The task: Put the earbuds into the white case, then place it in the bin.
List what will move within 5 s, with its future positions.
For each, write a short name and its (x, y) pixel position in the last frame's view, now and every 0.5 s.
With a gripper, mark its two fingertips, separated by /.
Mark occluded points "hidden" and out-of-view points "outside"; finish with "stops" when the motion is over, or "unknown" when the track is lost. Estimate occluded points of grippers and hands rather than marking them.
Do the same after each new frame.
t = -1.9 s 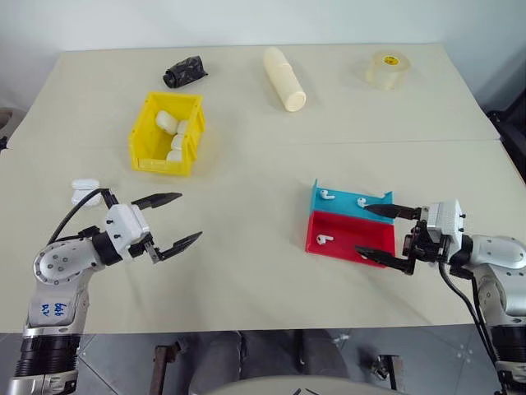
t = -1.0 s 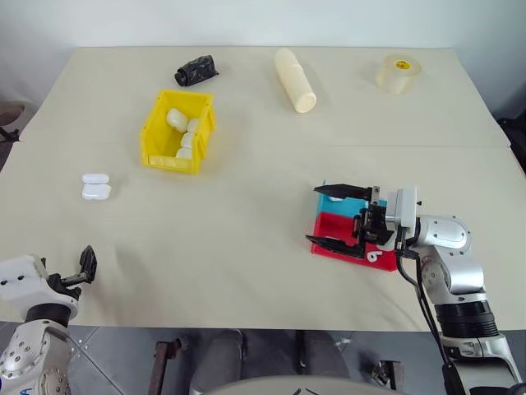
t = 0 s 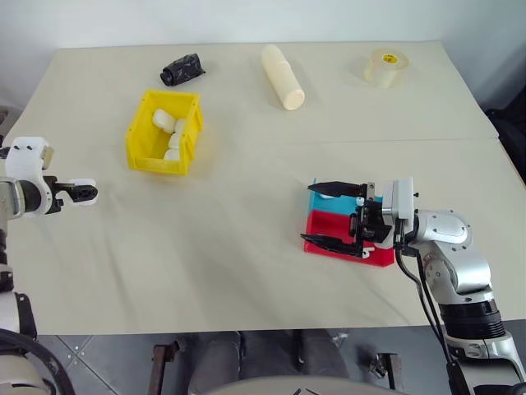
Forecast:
white earbud case: (83, 192) (84, 191) (80, 196) (72, 210) (74, 209) (77, 209) (77, 210) (79, 210) (84, 209) (141, 208) (236, 231)
left gripper: (77, 192)/(98, 193) (83, 192)/(104, 193) (82, 198)/(103, 199) (75, 211)/(94, 212) (77, 213)/(97, 215) (83, 211)/(104, 212) (85, 211)/(105, 211) (87, 216)/(102, 218) (92, 216)/(104, 219) (141, 206)/(158, 222) (235, 216)/(251, 249)
right gripper: (307, 188)/(300, 235) (305, 186)/(298, 234) (304, 185)/(295, 232) (303, 186)/(294, 234) (301, 187)/(292, 235) (299, 188)/(291, 235) (299, 187)/(291, 234) (300, 186)/(291, 233) (300, 187)/(292, 234) (318, 185)/(307, 231) (371, 195)/(352, 238)

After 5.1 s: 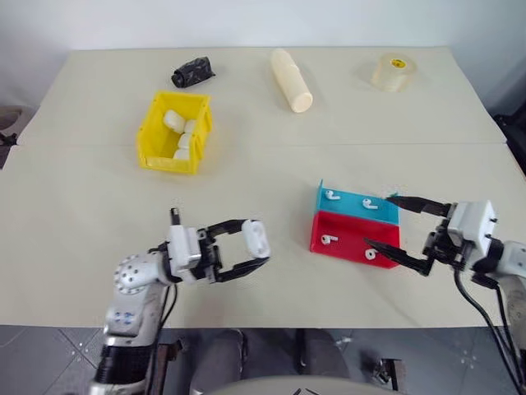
white earbud case: (256, 239) (273, 226) (282, 235) (292, 244) (296, 239) (299, 238) (299, 238) (299, 237) (295, 236) (288, 229) (287, 224)
white earbud: (372, 253) (374, 254) (372, 253) (375, 254) (373, 253) (373, 253) (372, 252) (371, 251) (359, 240) (324, 200) (313, 199)
left gripper: (256, 222)/(270, 258) (277, 207)/(288, 246) (291, 216)/(296, 258) (302, 225)/(303, 267) (305, 221)/(307, 262) (308, 221)/(310, 261) (308, 220)/(310, 261) (308, 220)/(309, 260) (304, 219)/(307, 260) (295, 212)/(299, 253) (294, 209)/(298, 249)
right gripper: (385, 198)/(364, 240) (422, 227)/(399, 271) (404, 240)/(394, 286) (368, 230)/(370, 275) (374, 229)/(382, 268) (371, 239)/(376, 256) (369, 243)/(372, 255) (367, 246)/(369, 255) (352, 236)/(352, 244) (323, 193)/(316, 206) (312, 190)/(305, 203)

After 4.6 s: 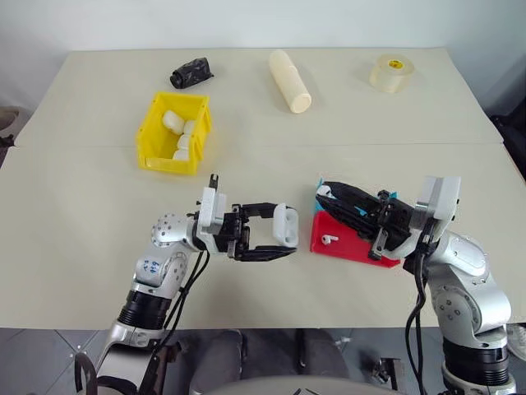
white earbud: (324, 192) (310, 200) (297, 209) (296, 214) (296, 218) (294, 217) stops
left gripper: (293, 209)/(297, 249) (294, 209)/(299, 249) (296, 210)/(301, 249) (295, 211)/(300, 251) (295, 211)/(299, 253) (294, 210)/(300, 250) (293, 208)/(301, 247) (295, 207)/(305, 245) stops
right gripper: (323, 183)/(316, 196) (309, 191)/(302, 204) (296, 200)/(289, 213) (295, 194)/(286, 222) (298, 185)/(282, 234) (337, 178)/(320, 221) (376, 170)/(359, 208) (392, 165)/(378, 199) (366, 180)/(362, 213) (366, 188)/(364, 211) (366, 195)/(365, 209)

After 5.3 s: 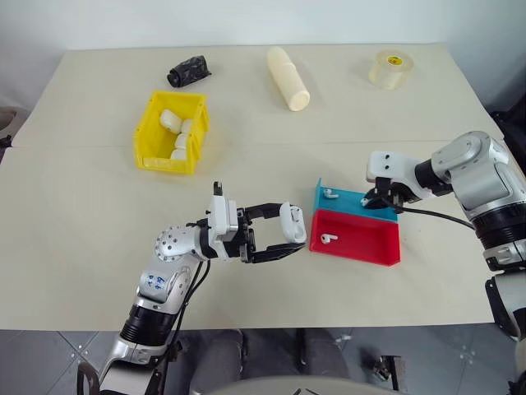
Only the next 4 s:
white earbud case: (293, 222) (293, 217) (296, 206) (297, 197) (294, 192) (268, 213) (249, 213) (223, 203) (197, 194)
white earbud: (295, 213) (296, 208) (298, 198) (299, 188) (297, 183) hidden hidden hidden hidden
white earbud: (367, 202) (352, 180) (318, 185) (305, 195) (302, 199) hidden hidden hidden hidden
left gripper: (297, 207)/(306, 244) (296, 202)/(306, 239) (297, 192)/(308, 226) (297, 185)/(310, 218) (292, 180)/(305, 214) (271, 200)/(276, 230) (251, 201)/(258, 229) (221, 193)/(234, 216) (191, 185)/(211, 203)
right gripper: (364, 197)/(363, 207) (350, 174)/(348, 186) (319, 179)/(312, 191) (308, 190)/(300, 201) (305, 191)/(298, 206) (312, 203)/(307, 217) (310, 206)/(306, 217) (324, 199)/(314, 222) (338, 192)/(321, 226)

